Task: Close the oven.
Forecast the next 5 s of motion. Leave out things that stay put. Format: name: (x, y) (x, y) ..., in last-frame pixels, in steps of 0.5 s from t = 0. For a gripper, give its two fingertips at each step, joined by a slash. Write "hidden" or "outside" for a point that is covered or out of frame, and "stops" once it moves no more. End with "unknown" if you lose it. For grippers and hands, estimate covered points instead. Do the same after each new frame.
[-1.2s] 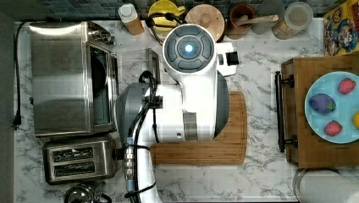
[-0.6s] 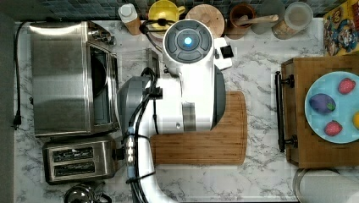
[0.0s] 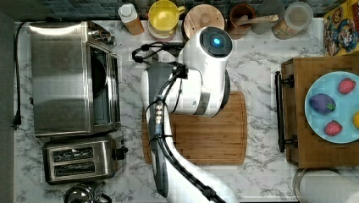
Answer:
gripper: (177, 83)/(172, 83) (176, 83)/(172, 84) (176, 82)/(172, 82) (175, 93)/(171, 92) (170, 95)/(166, 95) (165, 92)/(161, 92) (162, 89)/(159, 89) (162, 89)/(159, 89) (161, 89)/(157, 89) (153, 86)/(148, 87) (122, 83)/(117, 85)

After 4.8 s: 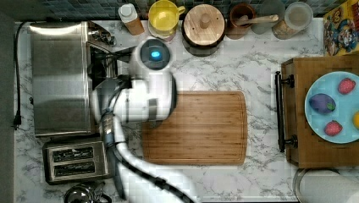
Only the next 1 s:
gripper: (139, 80)/(135, 81) (102, 90)/(98, 92) (97, 91)/(93, 93)

